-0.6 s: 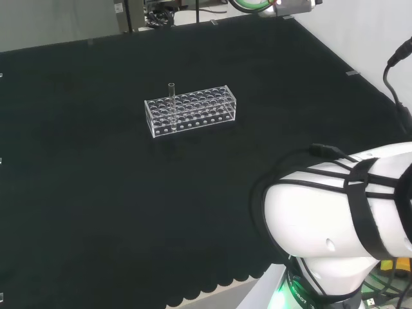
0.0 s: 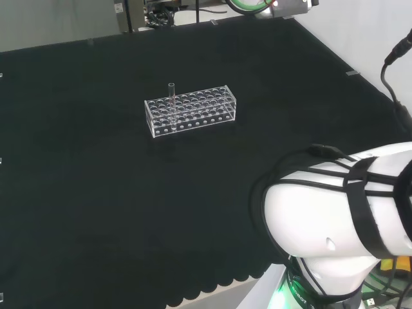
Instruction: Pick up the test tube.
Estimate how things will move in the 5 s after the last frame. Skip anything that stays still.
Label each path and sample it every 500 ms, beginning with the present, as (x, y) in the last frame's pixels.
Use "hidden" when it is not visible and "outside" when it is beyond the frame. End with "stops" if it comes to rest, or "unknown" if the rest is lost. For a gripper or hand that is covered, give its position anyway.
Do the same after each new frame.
robot's hand: outside outside outside outside (179, 4) (170, 21) (169, 33) (179, 51) (174, 62) (171, 73) (169, 81)

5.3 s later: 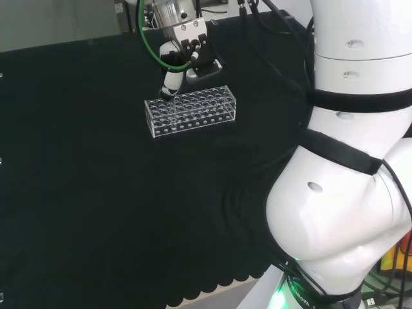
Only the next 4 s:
clear glass test tube: (173, 108) (173, 108) (173, 108) (173, 107) (173, 107) (173, 106) (173, 100) (173, 86) (176, 71)
robot's hand: (170, 86) (171, 94) (172, 97) (173, 96) (168, 94) (166, 93) (166, 90) (167, 74) (166, 56)

